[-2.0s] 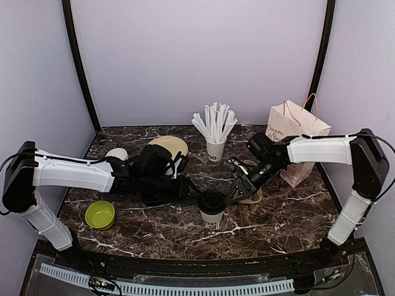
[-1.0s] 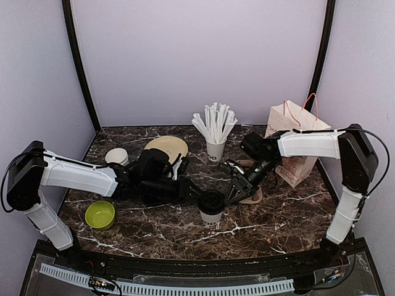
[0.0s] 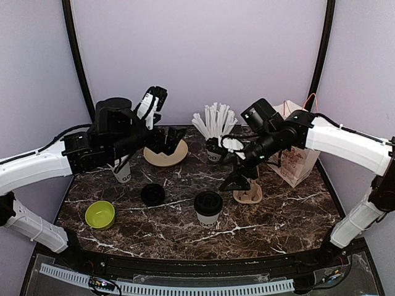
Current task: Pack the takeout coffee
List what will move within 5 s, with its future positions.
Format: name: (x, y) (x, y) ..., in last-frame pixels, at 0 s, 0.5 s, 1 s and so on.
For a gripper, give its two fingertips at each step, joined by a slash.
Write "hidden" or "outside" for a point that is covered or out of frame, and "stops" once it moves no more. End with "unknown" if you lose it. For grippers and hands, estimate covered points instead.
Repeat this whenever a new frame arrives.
white coffee cup with black lid: (208, 208) (208, 208) (208, 208) (200, 198) (195, 165) (192, 165) stops
white paper cup: (119, 165) (119, 165) (119, 165) (119, 165) (119, 165) (119, 165) (119, 165) (119, 165) (117, 164) (114, 163) (125, 160)
robot's left gripper: (160, 117)/(185, 130) (133, 113)/(160, 123) (132, 112)/(158, 122) (130, 112)/(157, 122) (123, 108)/(151, 117) (122, 108)/(150, 117) (123, 107)/(145, 113) (115, 147)/(132, 150) (119, 158)/(128, 160) (122, 160)/(125, 161) (124, 152)/(125, 152)
robot's right gripper: (221, 190)/(220, 165) (210, 209)/(206, 183) (210, 212)/(207, 190) (202, 199)/(201, 182) (193, 162)/(198, 148) (189, 164)/(196, 149) (203, 151)/(212, 133) (236, 173)/(243, 155) (236, 171)/(243, 152) (234, 174)/(241, 155) (232, 175)/(238, 157)

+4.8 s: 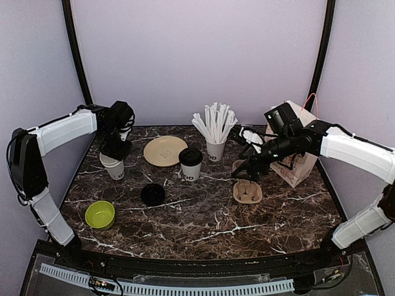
white paper cup: (113, 163) (140, 156) (162, 151) (163, 152) (142, 155) (122, 158) (113, 165) stops
white paper cup: (114, 166) (143, 159) (166, 153) (177, 154) (194, 159) (211, 164) (232, 192) (252, 214) (259, 215) (259, 215) (251, 203)
robot's left gripper: (121, 159)/(121, 159) (145, 145)/(146, 145) (161, 141)/(162, 141) (165, 139)/(165, 139) (159, 128)/(159, 128) (133, 140)/(134, 140) (120, 163)/(120, 163) (118, 164)/(129, 167) (116, 138)/(135, 144) (145, 136)/(164, 143) (145, 129)/(163, 135)
robot's right gripper: (233, 175)/(240, 157) (227, 176)/(231, 155) (189, 171)/(195, 149) (180, 174)/(183, 156) (204, 182)/(205, 166) (219, 192)/(218, 175) (227, 192)/(222, 174) (227, 192)/(222, 175) (242, 201)/(238, 176) (261, 215)/(258, 189) (262, 215)/(260, 200)

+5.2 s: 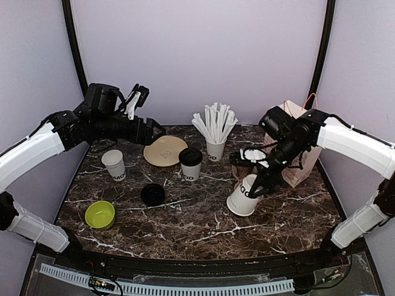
white paper cup: (245, 195) (222, 130) (218, 121) (213, 130) (192, 162) (190, 191) (191, 202) stops
robot's left gripper: (148, 127)/(165, 132) (164, 127)/(170, 130) (202, 127)/(203, 129) (209, 127)/(209, 127) (192, 161)/(192, 162) (194, 203)/(195, 203) (192, 207)/(193, 213) (192, 189)/(197, 206) (148, 179)/(160, 190) (159, 191)/(168, 197) (160, 195)/(167, 199)
robot's right gripper: (250, 196)/(248, 181) (234, 116)/(233, 111) (231, 113)/(229, 111) (241, 115)/(240, 111) (261, 143)/(268, 131) (261, 151)/(268, 139) (261, 154)/(267, 142) (260, 155)/(265, 143) (261, 158)/(266, 146) stops

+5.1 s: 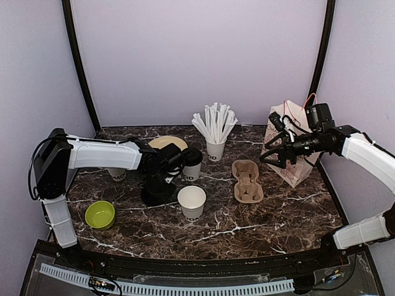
black plastic lid: (152, 194) (149, 188) (145, 182) (165, 139) (187, 115) (199, 111) (202, 111) (203, 116) (204, 122) (219, 134) (224, 141)
robot's left gripper: (160, 196)/(166, 200) (161, 198)/(164, 200) (152, 188)/(153, 189) (173, 144)/(174, 145) (191, 116)/(191, 116) (199, 112)/(199, 113) (202, 114)/(202, 115) (204, 117)/(204, 117) (196, 123)/(200, 127) (152, 173)/(164, 179) (159, 194)/(169, 198)
robot's right gripper: (261, 159)/(266, 147) (261, 160)/(266, 148) (260, 160)/(266, 148) (254, 144)/(256, 137) (223, 122)/(219, 126) (216, 110)/(207, 119) (211, 109)/(202, 118) (209, 109)/(201, 118) (208, 117)/(203, 123) (224, 139)/(227, 132) (225, 144)/(229, 135)

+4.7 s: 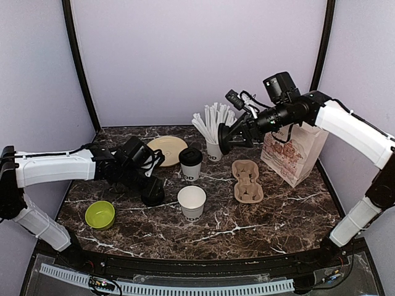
white paper cup: (192, 203) (192, 203) (196, 205) (207, 205) stops
black plastic lid: (224, 139) (224, 143) (222, 147) (216, 162) (209, 184) (209, 192) (210, 195) (210, 191) (210, 195) (211, 199) (212, 198)
robot's left gripper: (152, 189)/(163, 193) (166, 197)/(176, 200) (176, 209)/(185, 213) (188, 210)/(196, 214) (177, 193)/(188, 197) (160, 186)/(172, 189) (158, 186)/(171, 190) stops
robot's right gripper: (224, 142)/(229, 133) (224, 147)/(228, 137) (221, 150)/(226, 139) (216, 166)/(220, 152) (209, 193)/(209, 175) (213, 199)/(212, 181) (211, 203)/(210, 185) (212, 199)/(212, 180) (214, 202)/(213, 183) (211, 206)/(210, 185) (216, 198)/(215, 175)

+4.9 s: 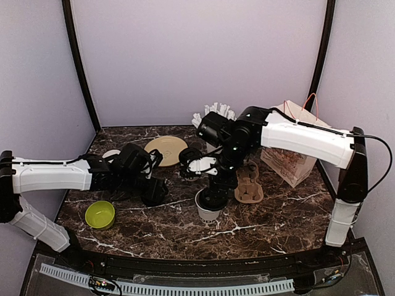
robot's left gripper: (154, 187)/(167, 191) (173, 187)/(183, 187) (180, 192)/(189, 191) (177, 189)/(187, 188) (176, 190)/(186, 189) (179, 191)/(187, 190) (186, 195)/(194, 193) (188, 196)/(196, 195) (191, 196)/(198, 194) (193, 198)/(198, 196) (196, 196)/(203, 195)
robot's right gripper: (213, 202)/(212, 178) (240, 196)/(243, 186) (230, 191)/(232, 183) (224, 192)/(226, 184) (221, 192)/(224, 183) (224, 187)/(228, 177) (229, 199)/(233, 192) (224, 197)/(227, 192) (222, 197)/(225, 194) (221, 198)/(224, 198) (223, 195)/(226, 193)

